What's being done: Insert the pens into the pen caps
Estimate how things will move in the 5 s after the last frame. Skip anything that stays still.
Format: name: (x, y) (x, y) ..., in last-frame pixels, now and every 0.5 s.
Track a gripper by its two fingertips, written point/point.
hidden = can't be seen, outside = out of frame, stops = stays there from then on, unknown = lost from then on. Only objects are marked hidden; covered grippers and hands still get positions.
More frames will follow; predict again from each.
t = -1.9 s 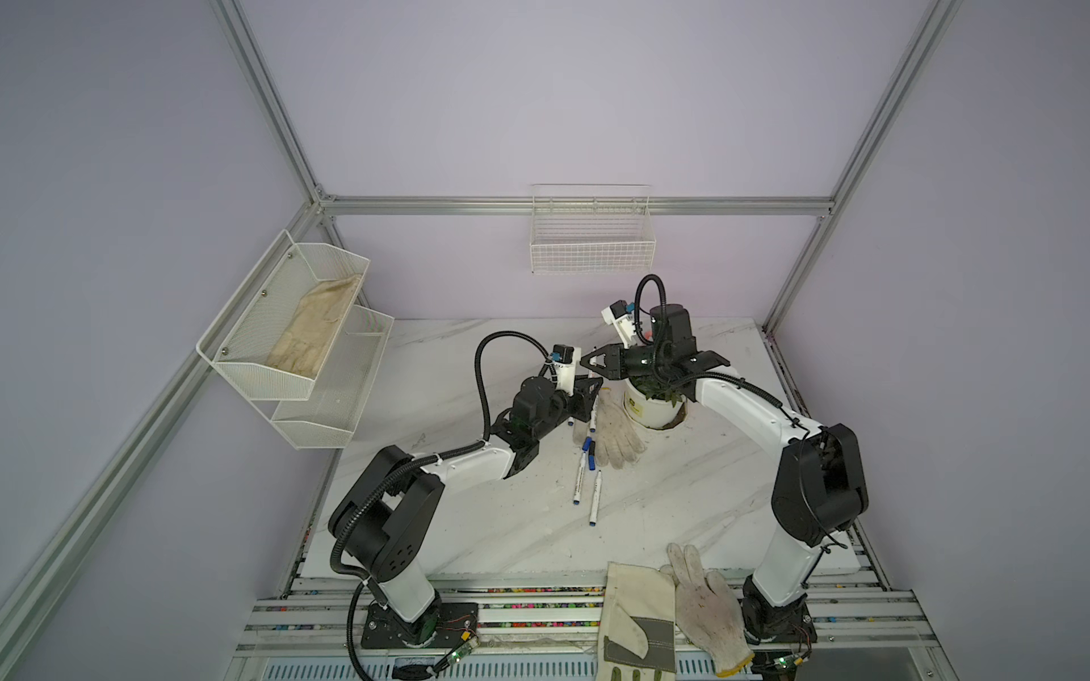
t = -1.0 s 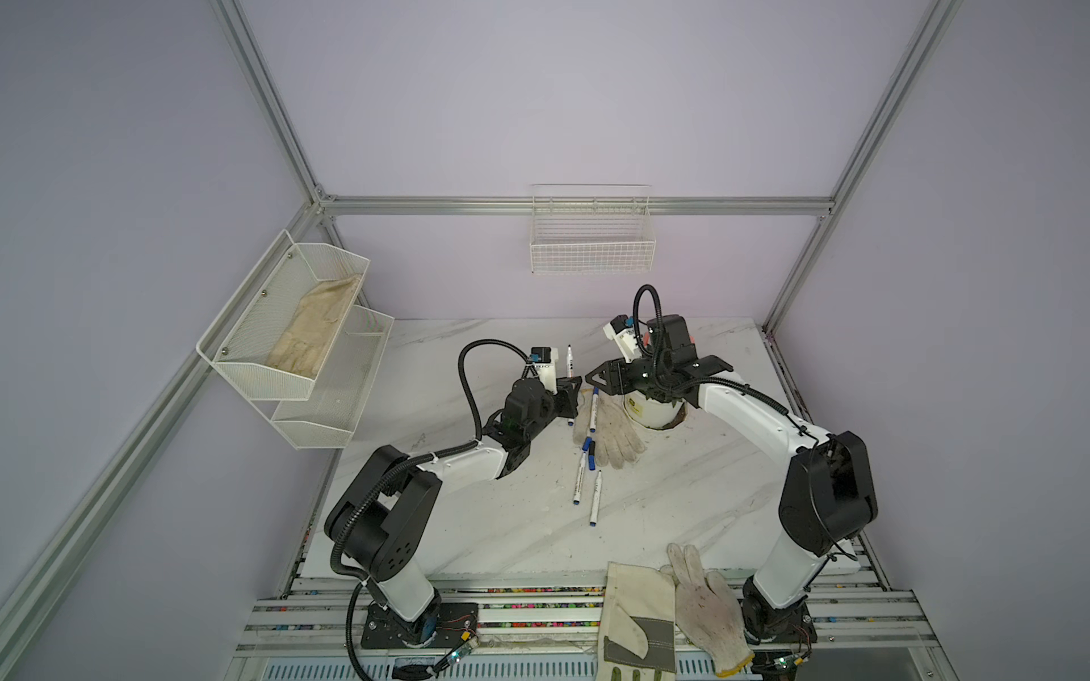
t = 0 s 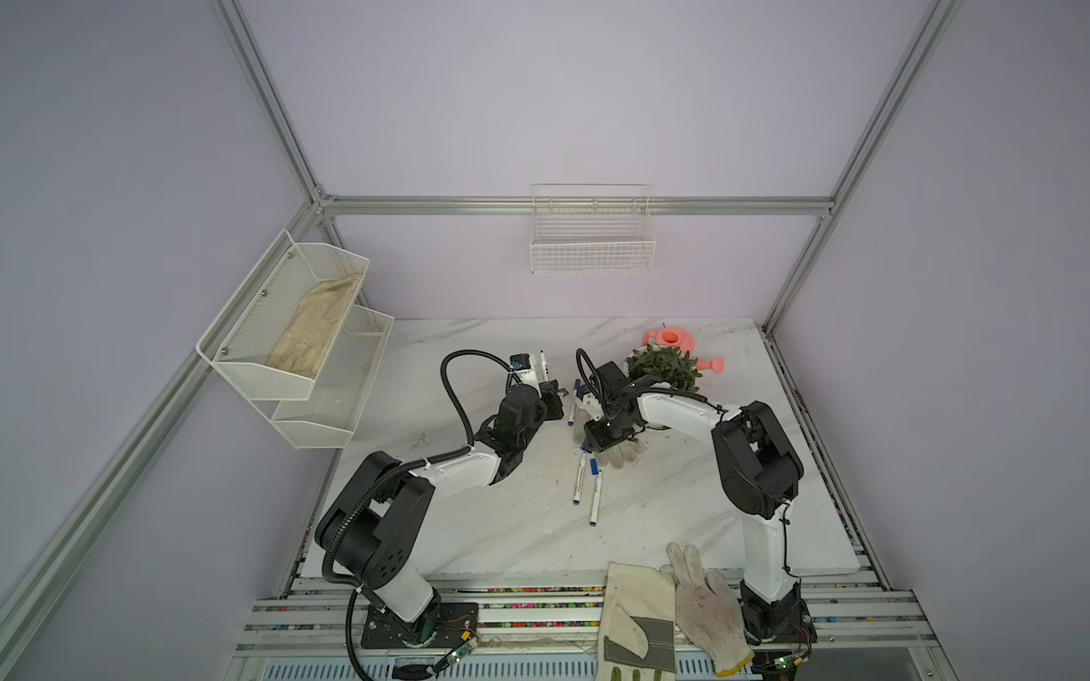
white pen with black tip: (543, 376) (545, 376) (548, 378) (551, 379) (573, 394) (590, 405) (591, 402) (591, 400) (592, 395) (592, 390) (583, 371)
black pen cap: (591, 448) (593, 444) (591, 438) (591, 435) (591, 392) (591, 362) (591, 364) (593, 369) (593, 365) (593, 361) (583, 343)
robot's left gripper: (552, 384)/(556, 384) (553, 384)/(557, 384) (555, 385)/(559, 385) (558, 387)/(561, 386) (578, 405)/(582, 405) (593, 414)/(596, 415) (594, 412)/(597, 414) (594, 408)/(598, 410) (594, 405)/(597, 406) (598, 394)/(601, 395) (591, 368)/(594, 369)
robot's right gripper: (587, 448)/(598, 442) (594, 445)/(605, 439) (591, 438)/(599, 434) (593, 438)/(598, 436) (605, 358)/(609, 357) (588, 357)/(591, 356) (587, 360)/(591, 359) stops

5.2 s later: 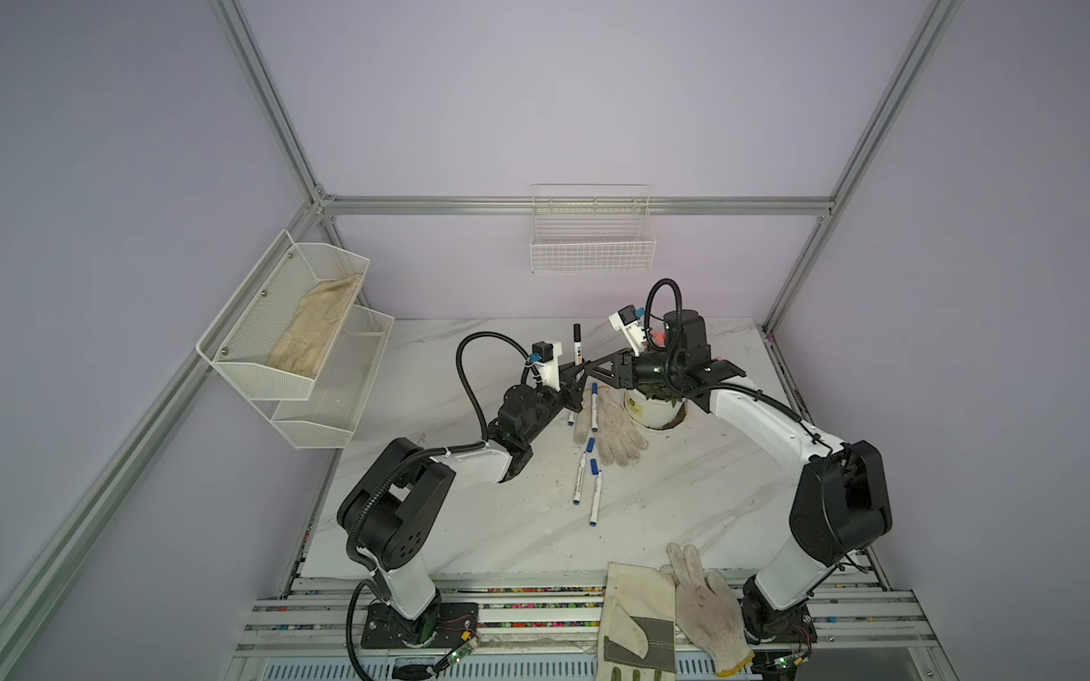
white pen with black tip: (577, 359) (596, 383) stops
black pen cap: (577, 332) (598, 356) (598, 353) (599, 353) (599, 355) (597, 353) (588, 357) (586, 356) (589, 357) stops
robot's left gripper: (588, 363)/(591, 364) (604, 375)/(608, 377) (604, 376)/(608, 378) (604, 378)/(608, 380) (602, 383)/(605, 385) (595, 380)/(596, 382) (593, 379)/(595, 381) (585, 376)/(588, 378) (589, 377)/(592, 379) (593, 378)/(596, 380) (598, 381)/(601, 383)
robot's right gripper: (585, 369)/(591, 366) (589, 349)/(597, 345) (591, 344)/(599, 340) (591, 338)/(597, 336) (591, 348)/(593, 347) (589, 349)/(592, 348) (579, 353)/(583, 350) (578, 353)/(581, 351) (580, 354)/(584, 352) (588, 355)/(591, 353) (591, 350)/(594, 349)

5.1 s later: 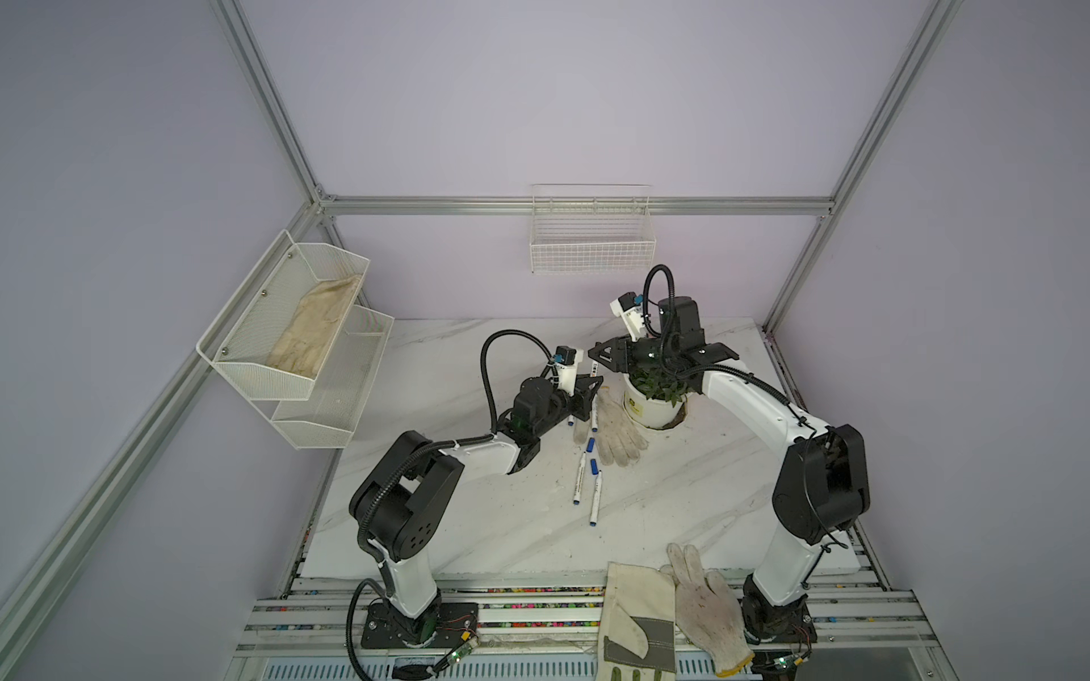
white pen with black tip: (591, 381) (586, 397) (584, 404) stops
black pen cap: (594, 359) (589, 371) (588, 380) (588, 384) (588, 386) (588, 386) (588, 386) (588, 386) (588, 386) hidden hidden
white pen with blue tip: (579, 478) (579, 478) (579, 478) (579, 478) (579, 478) (579, 478) hidden hidden hidden (594, 385) (596, 382)
robot's left gripper: (598, 377)/(601, 379) (590, 399)/(593, 400) (585, 412)/(588, 413) (581, 404)/(591, 405) (582, 404)/(593, 405) (575, 423)/(592, 429) (569, 468)/(585, 478) (572, 474)/(577, 478) (577, 442)/(580, 443) (594, 388)/(597, 389) (600, 376)/(602, 377)
robot's right gripper: (590, 352)/(598, 350) (626, 316)/(640, 316) (627, 326)/(640, 328) (628, 326)/(641, 328) (629, 328)/(641, 330) (632, 352)/(646, 354) (631, 351)/(645, 353) (631, 352)/(644, 354) (629, 353)/(641, 354) (602, 357)/(611, 355) (595, 358)/(604, 356)

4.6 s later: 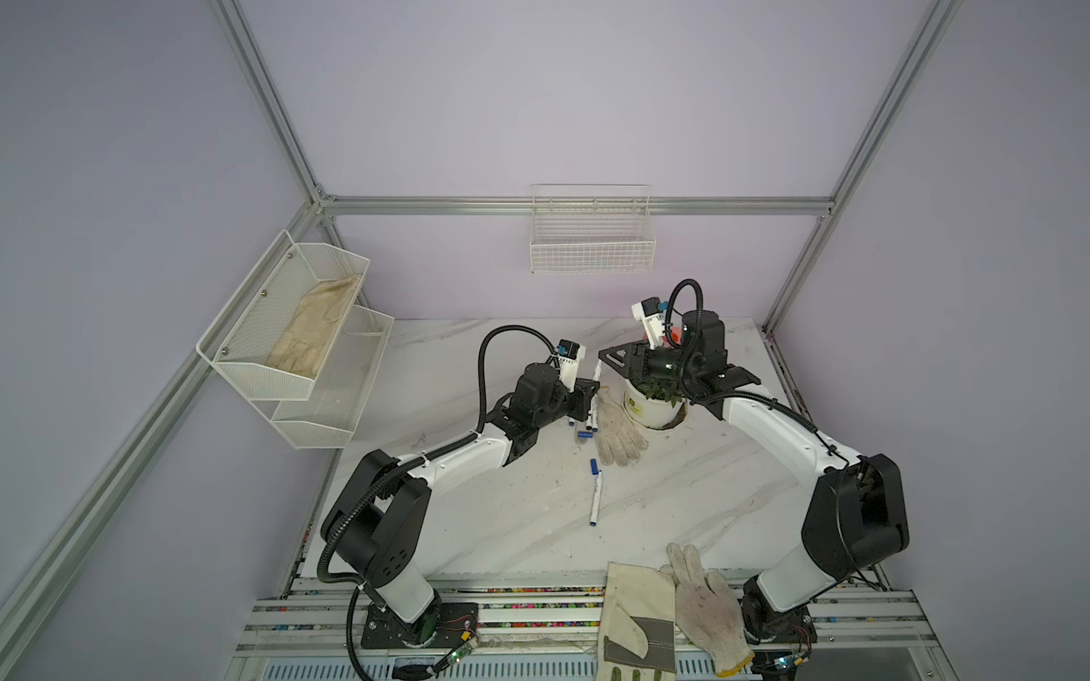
white pen with blue tip: (594, 385) (596, 381) (598, 380) (600, 379) (597, 379) (575, 383) (554, 387) (552, 392) (564, 398) (576, 404) (596, 408)
blue pen cap: (594, 466) (594, 466) (594, 466) (594, 466) (594, 467) (594, 467) (594, 468) (599, 445) (607, 407) (615, 369) (609, 361)
robot's left gripper: (596, 385)/(598, 385) (601, 375)/(603, 376) (602, 372)/(609, 375) (604, 376)/(611, 379) (609, 381)/(611, 381) (578, 384)/(581, 384) (552, 395)/(555, 394) (548, 395)/(551, 394) (548, 395)/(552, 394) (569, 408)/(572, 407) (601, 419)/(604, 420)
robot's right gripper: (600, 353)/(610, 351) (593, 360)/(601, 359) (593, 359)/(596, 358) (593, 359)/(596, 358) (595, 359)/(597, 358) (591, 386)/(603, 383) (588, 463)/(600, 455) (586, 468)/(596, 460) (590, 462)/(593, 460) (607, 374)/(610, 373) (604, 352)/(607, 351)

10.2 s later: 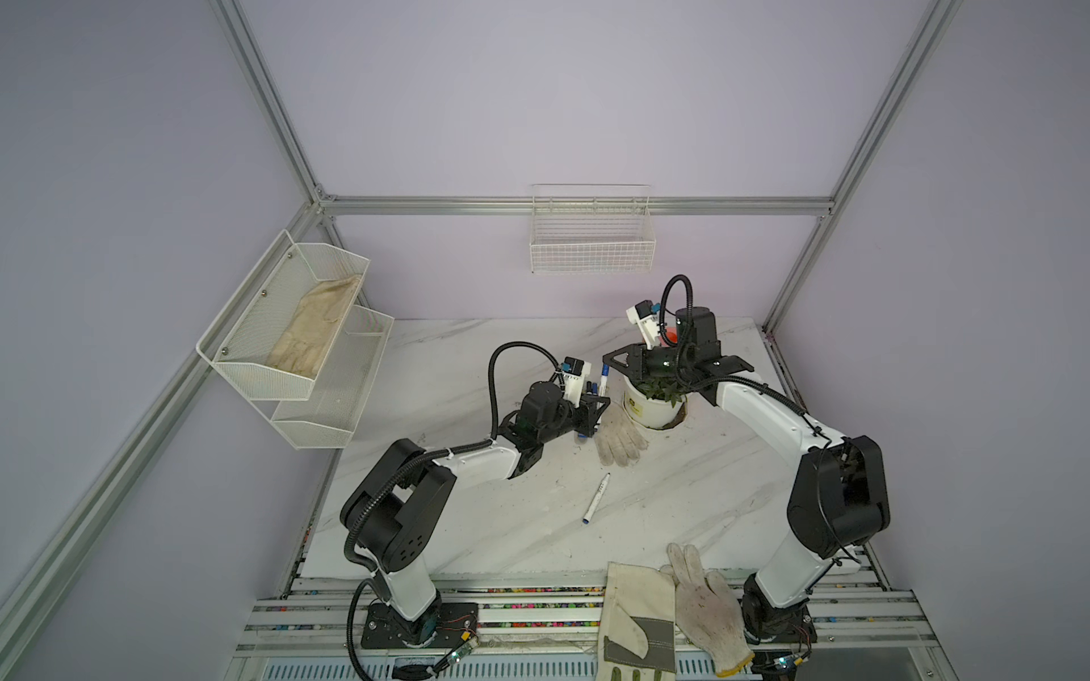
white pen with blue tip: (599, 395) (591, 400) (588, 402) (585, 403) (580, 405) (565, 368) (576, 350) (596, 396) (610, 415) (620, 418) (622, 419)
blue pen cap: (605, 369) (594, 375) (591, 378) (588, 381) (583, 381) (566, 342) (575, 321) (597, 370) (608, 392) stops
robot's left gripper: (605, 398)/(607, 399) (595, 400)/(598, 401) (591, 401)/(594, 402) (587, 405)/(589, 406) (585, 405)/(588, 406) (564, 351)/(567, 352) (584, 345)/(587, 346) (605, 399)/(607, 399) (606, 414)/(612, 415) (603, 411)/(616, 414) (592, 461)/(611, 482)
robot's right gripper: (603, 361)/(605, 361) (593, 369)/(595, 368) (590, 370)/(593, 369) (585, 374)/(588, 373) (584, 376)/(587, 375) (595, 437)/(596, 436) (598, 395)/(599, 395) (637, 359)/(638, 359) stops

